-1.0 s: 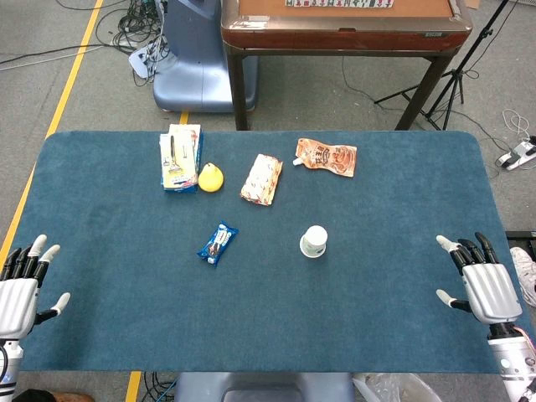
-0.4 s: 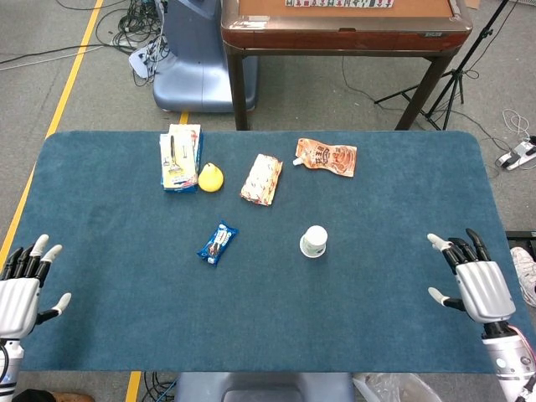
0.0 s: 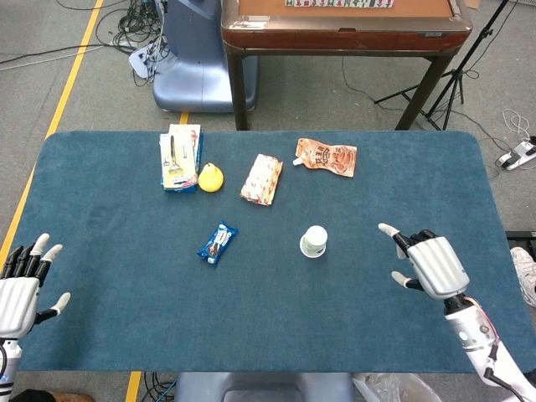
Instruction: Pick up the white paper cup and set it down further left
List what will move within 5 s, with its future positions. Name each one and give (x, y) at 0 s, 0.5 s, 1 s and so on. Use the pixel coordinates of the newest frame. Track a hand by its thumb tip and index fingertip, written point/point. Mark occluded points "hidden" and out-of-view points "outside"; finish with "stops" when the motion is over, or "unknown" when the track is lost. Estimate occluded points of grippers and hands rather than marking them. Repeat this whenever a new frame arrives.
white paper cup: (314, 241) (314, 241) (314, 241) (314, 241) (312, 239) (314, 229) (321, 222) (315, 224) stops
left robot hand: (68, 295)/(60, 246) (67, 296)/(60, 247) (68, 296)/(63, 250) (65, 298)/(59, 253) (64, 299)/(59, 254) (63, 299)/(57, 254) (63, 301)/(56, 255) (58, 302)/(50, 257) (65, 302)/(59, 257) (70, 303)/(64, 258) (70, 303)/(65, 258)
right robot hand: (393, 274)/(380, 225) (347, 258)/(328, 217) (326, 255)/(312, 224) (322, 250)/(307, 220) (322, 249)/(307, 220) (323, 242)/(306, 212) (325, 234)/(301, 213) (318, 234)/(275, 210) (320, 234)/(300, 193) (327, 238)/(313, 202) (324, 237)/(313, 209)

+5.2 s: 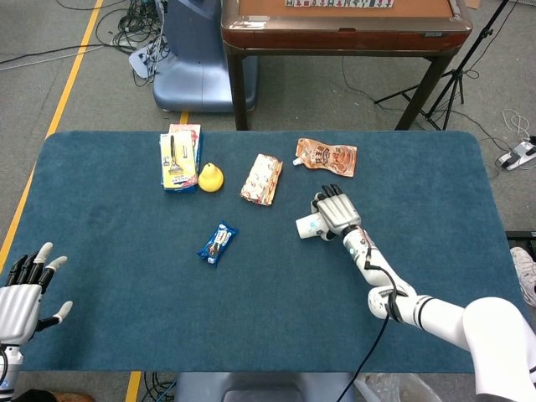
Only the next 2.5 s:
white paper cup: (313, 225) (307, 225) (299, 224) (295, 228) (293, 231) (292, 232)
left robot hand: (70, 303)/(65, 258) (68, 304)/(62, 259) (66, 305)/(59, 261) (67, 305)/(60, 261) (71, 300)/(66, 255) (78, 291)/(74, 248)
right robot hand: (322, 236)/(313, 212) (316, 235)/(301, 213) (311, 232)/(285, 214) (313, 233)/(272, 218) (318, 236)/(278, 203) (362, 241)/(346, 191)

